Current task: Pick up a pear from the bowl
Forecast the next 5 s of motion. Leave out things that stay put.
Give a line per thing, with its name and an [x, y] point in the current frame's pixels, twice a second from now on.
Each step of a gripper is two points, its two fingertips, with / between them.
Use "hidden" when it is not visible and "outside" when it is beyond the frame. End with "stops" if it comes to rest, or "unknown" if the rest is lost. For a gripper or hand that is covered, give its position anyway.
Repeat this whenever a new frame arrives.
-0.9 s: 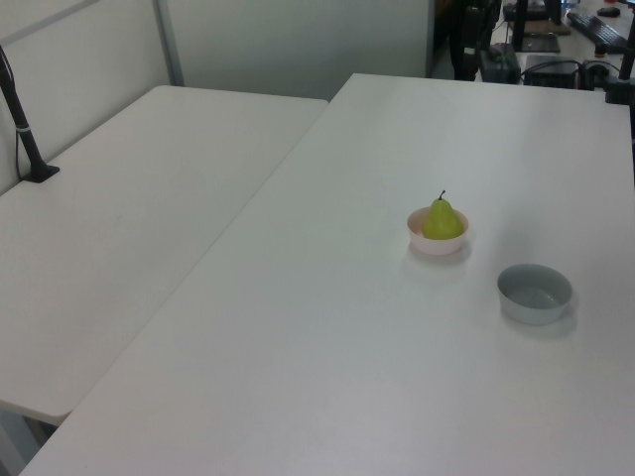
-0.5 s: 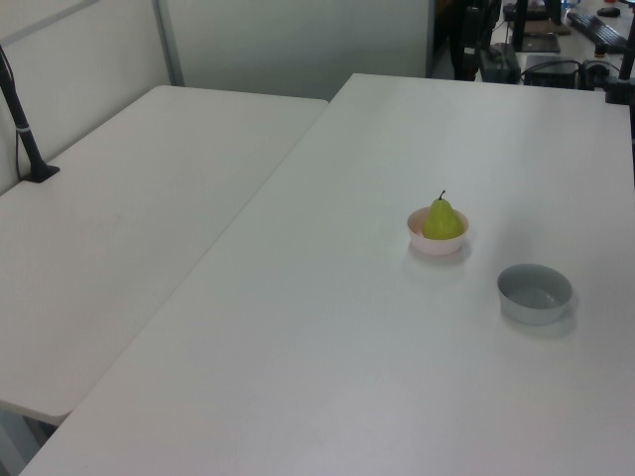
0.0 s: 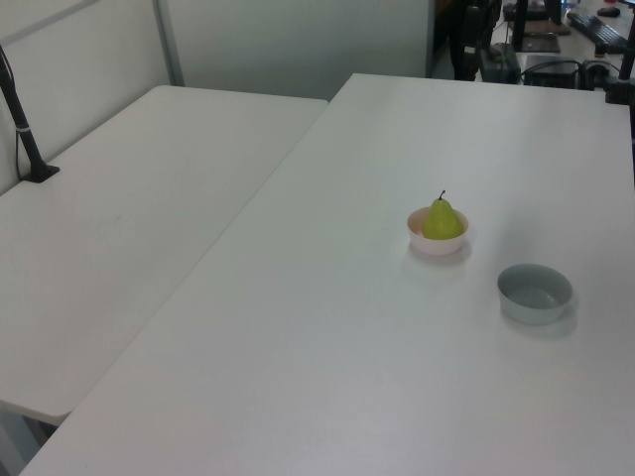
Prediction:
green pear: [443, 222] [443, 222] [443, 222] [443, 222] [443, 222] [443, 222] [443, 222] [443, 222] [440, 216] [443, 179] [457, 131]
robot gripper: [469, 53]/[472, 45] [471, 53]/[474, 45] [475, 80]/[475, 68] [469, 124]/[465, 105] [453, 172]/[449, 151] [447, 212]/[442, 188] [444, 228]/[439, 203] [442, 234]/[438, 212] [439, 225]/[437, 206] [443, 187]/[441, 169] [455, 137]/[455, 121]

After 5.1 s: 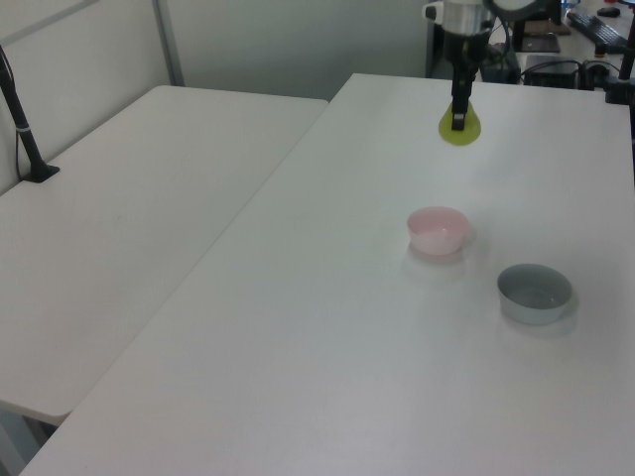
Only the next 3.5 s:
green pear: [459, 123] [482, 94] [483, 102] [474, 125] [470, 144] [468, 153] stops
robot gripper: [457, 129]/[457, 113] [483, 99]/[482, 86] [484, 107]/[483, 94] [475, 131]/[473, 118] [471, 149]/[469, 136] [467, 153]/[467, 139] [468, 128]/[469, 114] [472, 104]/[472, 90]

